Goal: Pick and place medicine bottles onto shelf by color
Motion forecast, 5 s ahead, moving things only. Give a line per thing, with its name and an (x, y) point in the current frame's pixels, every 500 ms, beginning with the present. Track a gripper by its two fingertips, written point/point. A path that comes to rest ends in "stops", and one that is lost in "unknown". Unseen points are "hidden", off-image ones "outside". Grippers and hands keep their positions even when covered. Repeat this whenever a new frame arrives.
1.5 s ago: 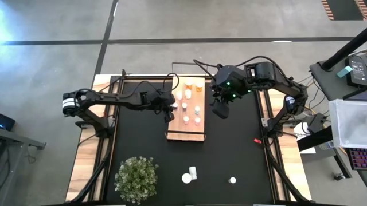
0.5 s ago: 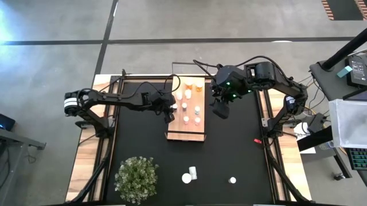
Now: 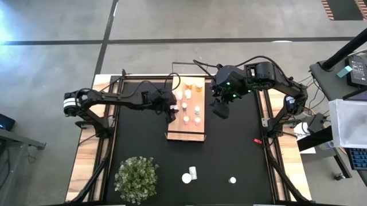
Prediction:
robot's left gripper: (176, 104)/(179, 110) (179, 98)/(181, 104) (175, 91)/(177, 98) (178, 101)/(179, 107) (180, 109)/(178, 116) (180, 112)/(179, 119) (191, 140)/(190, 148) (185, 159)/(185, 168) (191, 164)/(190, 172) (194, 166)/(192, 175) (193, 172)/(191, 182)
robot's right gripper: (210, 104)/(212, 96) (212, 105)/(214, 97) (209, 128)/(209, 118) (223, 153)/(222, 143) (223, 176)/(220, 166) (220, 179)/(218, 170) (219, 174)/(217, 165) (230, 159)/(228, 150) (234, 155)/(233, 146) stops

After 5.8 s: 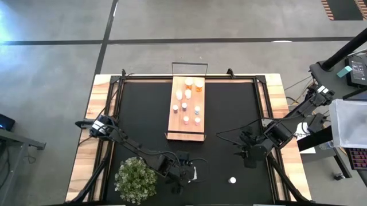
orange bottle with white cap: (186, 177) (186, 177) (186, 177) (187, 174) (190, 157) (188, 119) (173, 84) (174, 79) (176, 81) (177, 83) (178, 84)
robot's left gripper: (190, 172)/(189, 184) (189, 174)/(187, 186) (189, 173)/(188, 185) (189, 175)/(188, 183) (194, 169)/(193, 178) (189, 117)/(192, 125) (172, 82)/(176, 87) (174, 76)/(177, 82) (177, 77)/(181, 82) stops

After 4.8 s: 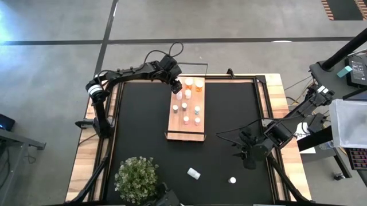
robot's left gripper: (178, 79)/(181, 84) (178, 80)/(181, 85) (178, 79)/(182, 85) (178, 70)/(183, 78) (182, 73)/(185, 83) (192, 90)/(194, 101) (208, 113)/(208, 125) (211, 134)/(209, 147) stops
robot's right gripper: (233, 156)/(232, 147) (233, 156)/(232, 147) (233, 156)/(232, 147) (233, 156)/(232, 147) (233, 156)/(232, 147) (233, 156)/(232, 147) (233, 156)/(232, 147) (233, 156)/(232, 147) (228, 161)/(226, 152) (225, 164)/(222, 155) (232, 173)/(229, 165)

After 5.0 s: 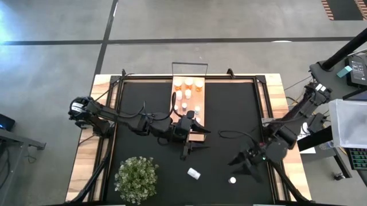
small pink bottle with white cap: (232, 180) (232, 180) (232, 180) (232, 180) (232, 180) (232, 180) (232, 179) (235, 172) (239, 164) (229, 148) (220, 133)
robot's left gripper: (211, 133)/(210, 146) (211, 133)/(210, 146) (211, 131)/(210, 144) (211, 131)/(210, 144) (211, 131)/(210, 144) (211, 131)/(210, 144) (211, 131)/(210, 144) (211, 131)/(210, 144) (211, 128)/(211, 141) (208, 132)/(206, 145) (209, 122)/(208, 135)
robot's right gripper: (232, 173)/(229, 165) (247, 181)/(246, 173) (242, 187)/(242, 179) (239, 188)/(240, 179) (235, 188)/(236, 180) (232, 186)/(233, 178) (230, 185)/(231, 178) (231, 185)/(232, 181) (238, 169)/(239, 166) (230, 147)/(230, 144) (216, 133)/(217, 130)

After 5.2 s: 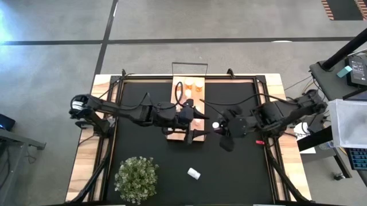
small pink bottle with white cap: (216, 126) (212, 125) (209, 124) (210, 124) (210, 124) (207, 120) (189, 115) (174, 114) (173, 118) (174, 121) (175, 122)
robot's left gripper: (209, 119)/(210, 132) (211, 119)/(212, 131) (211, 120)/(212, 127) (211, 121)/(212, 125) (211, 121)/(212, 125) (211, 118)/(211, 122) (190, 111)/(191, 116) (175, 111)/(177, 115) (173, 114)/(174, 118) (174, 118)/(174, 122) (175, 121)/(176, 124)
robot's right gripper: (215, 130)/(216, 126) (211, 126)/(212, 121) (208, 126)/(209, 121) (208, 125)/(209, 121) (208, 126)/(209, 121) (221, 122)/(223, 112) (232, 112)/(235, 103) (229, 115)/(232, 106) (226, 116)/(230, 106) stops

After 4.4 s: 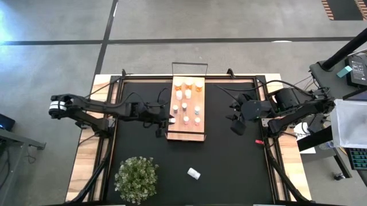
robot's left gripper: (174, 119)/(174, 123) (174, 120)/(174, 124) (177, 120)/(178, 124) (177, 120)/(178, 124) (177, 120)/(177, 124) (177, 120)/(177, 125) (170, 116)/(170, 123) (159, 103)/(161, 110) (162, 94)/(164, 102) (169, 99)/(169, 107) (172, 110)/(170, 118)
robot's right gripper: (225, 116)/(228, 106) (225, 115)/(228, 106) (225, 115)/(228, 106) (225, 115)/(228, 106) (225, 116)/(228, 106) (224, 116)/(228, 106) (224, 116)/(228, 106) (224, 116)/(228, 106) (223, 115)/(227, 106) (213, 112)/(216, 103) (207, 114)/(210, 104)

